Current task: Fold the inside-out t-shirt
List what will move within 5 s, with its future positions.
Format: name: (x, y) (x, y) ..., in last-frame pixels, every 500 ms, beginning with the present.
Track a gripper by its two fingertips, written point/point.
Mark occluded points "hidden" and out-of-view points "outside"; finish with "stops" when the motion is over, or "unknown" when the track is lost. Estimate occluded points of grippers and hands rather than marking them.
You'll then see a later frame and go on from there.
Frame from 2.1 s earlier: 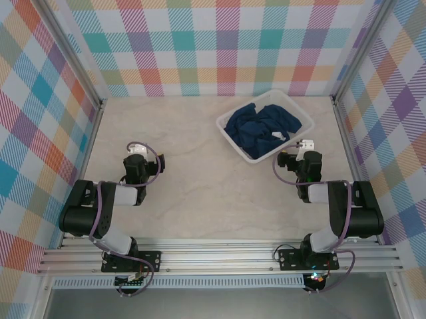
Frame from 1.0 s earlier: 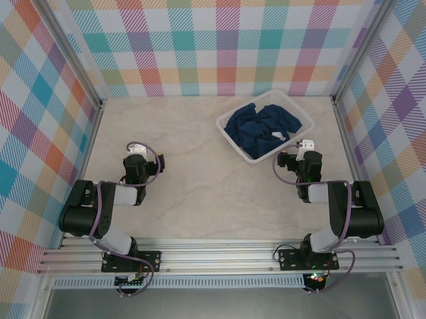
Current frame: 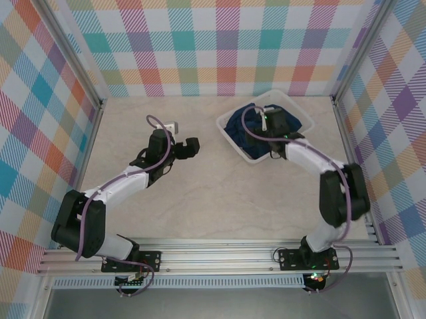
navy blue t-shirt: (262, 130) (262, 130) (263, 128) (238, 136) (208, 146) (177, 156) stops
white plastic basket: (266, 126) (266, 126) (266, 126) (266, 126) (266, 126) (266, 126) (300, 114) (313, 112) (319, 113) (325, 113) (331, 114)
robot's left gripper: (174, 143)/(194, 141) (172, 147)/(193, 145) (164, 148)/(186, 146) (135, 156)/(156, 146) (111, 161)/(131, 146) (130, 160)/(150, 147) (131, 159)/(151, 147) (133, 159)/(153, 148) (148, 164)/(168, 155) (144, 175)/(163, 168) (157, 180)/(163, 177)
robot's right gripper: (251, 134)/(273, 131) (248, 132)/(266, 130) (260, 128)/(262, 128) (222, 79)/(224, 79) (198, 139)/(216, 133) (221, 137)/(238, 128) (280, 139)/(300, 134) (269, 114)/(288, 115) (294, 126)/(312, 128) (207, 158)/(220, 153) (207, 168)/(210, 167)

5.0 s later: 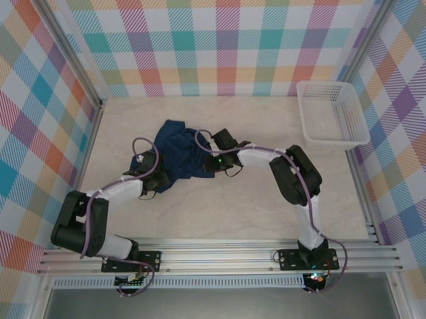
navy blue t-shirt: (177, 156) (200, 157) (220, 156) (229, 147) (232, 146) (226, 158) (224, 163) (231, 146) (233, 136) (227, 130) (219, 118)
robot's left gripper: (157, 180)/(163, 177) (143, 127)/(143, 126) (124, 108)/(125, 108) (141, 107)/(142, 107) (147, 118)/(152, 116) (212, 156)/(226, 160) (243, 165)/(247, 168) (209, 125)/(209, 125) (161, 94)/(161, 94) (151, 59)/(151, 58) (133, 49)/(133, 49)
robot's right gripper: (206, 168)/(210, 167) (248, 105)/(248, 105) (275, 92)/(275, 92) (304, 81)/(304, 81) (272, 81)/(272, 81) (264, 119)/(264, 119) (270, 116)/(270, 116) (287, 102)/(287, 102) (311, 83)/(311, 83) (286, 49)/(286, 49) (294, 27)/(294, 27)

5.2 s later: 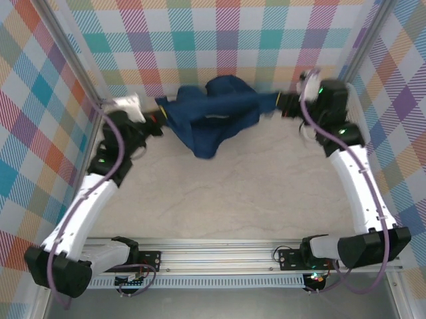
navy blue t-shirt: (216, 114) (209, 129) (206, 138) (206, 138) (206, 138) (210, 140) stops
robot's left gripper: (162, 109)/(162, 109) (176, 175)/(186, 172) (164, 173)/(176, 169) (173, 180)/(182, 178) (172, 178)/(182, 176) (187, 172)/(198, 173) (216, 182)/(226, 190) (224, 180)/(231, 190) (227, 178)/(229, 180) (227, 174)/(227, 174) (225, 161)/(225, 161)
robot's right gripper: (280, 96)/(282, 96) (257, 161)/(268, 165) (246, 169)/(253, 170) (269, 171)/(269, 171) (251, 176)/(253, 177) (276, 178)/(276, 178) (277, 176)/(277, 176) (276, 162)/(276, 162) (276, 161)/(276, 161) (276, 161)/(276, 161) (256, 158)/(266, 159)

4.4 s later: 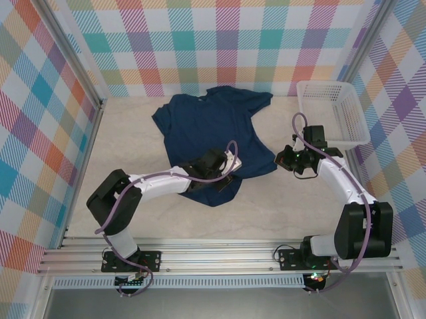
navy blue t-shirt: (213, 141) (213, 141) (212, 140) (213, 139) (214, 138) (214, 138) (218, 138) (221, 139) (222, 141) (214, 145) (212, 144)
robot's left gripper: (227, 174)/(227, 175) (226, 165)/(226, 166) (218, 150)/(218, 150) (215, 142)/(215, 142) (217, 140)/(217, 140) (215, 138)/(216, 138) (225, 139)/(225, 139) (214, 140)/(214, 140) (221, 135)/(222, 135) (223, 113)/(223, 113) (220, 106)/(220, 107)
robot's right gripper: (276, 161)/(276, 161) (271, 153)/(281, 157) (221, 184)/(224, 182) (219, 169)/(221, 168) (215, 171)/(216, 170) (215, 153)/(216, 153) (209, 155)/(211, 154) (218, 159)/(221, 158) (211, 146)/(216, 145) (209, 149)/(218, 148) (208, 152)/(224, 150)

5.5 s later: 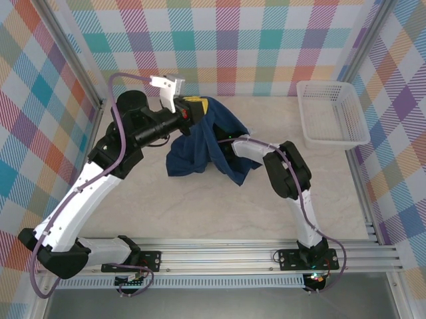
navy blue t-shirt: (213, 143) (213, 147) (212, 151) (215, 151) (223, 143) (230, 143) (235, 163) (236, 167) (235, 165) (227, 158) (211, 171)
robot's left gripper: (207, 101)/(207, 101) (170, 99)/(171, 99) (155, 114)/(156, 114) (172, 129)/(172, 129) (181, 147)/(181, 147) (187, 169)/(192, 168) (196, 144)/(206, 142) (223, 145)/(233, 148) (221, 136)/(221, 136) (188, 125)/(188, 125) (197, 141)/(197, 141)
robot's right gripper: (213, 154)/(219, 153) (217, 160)/(218, 160) (215, 151)/(215, 151) (213, 128)/(213, 128) (226, 95)/(226, 95) (236, 89)/(236, 89) (241, 132)/(241, 132) (242, 134)/(242, 134) (252, 128)/(253, 128) (268, 121)/(268, 121) (247, 155)/(257, 152)

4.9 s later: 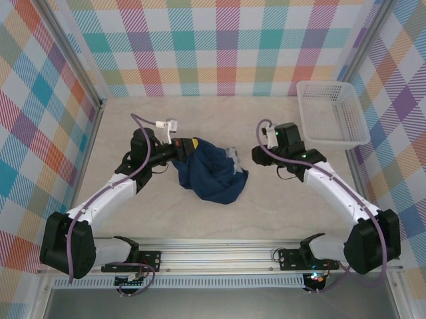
navy blue t-shirt: (211, 171) (210, 171) (212, 170) (218, 167) (221, 170) (226, 164) (228, 160) (223, 164) (218, 169) stops
robot's left gripper: (196, 141)/(196, 141) (198, 139)/(198, 139) (194, 140)/(194, 140) (188, 137)/(191, 137) (199, 158)/(209, 159) (210, 164)/(215, 165) (195, 141)/(195, 141) (184, 128)/(184, 128) (174, 124)/(174, 124) (214, 161)/(225, 165) (219, 155)/(219, 155)
robot's right gripper: (254, 153)/(262, 152) (220, 157)/(228, 150) (228, 149)/(228, 149) (236, 138)/(236, 138) (232, 135)/(232, 135) (234, 131)/(234, 131) (260, 117)/(260, 117) (258, 133)/(259, 133) (252, 144)/(252, 144) (247, 143)/(247, 143) (252, 139)/(252, 139)

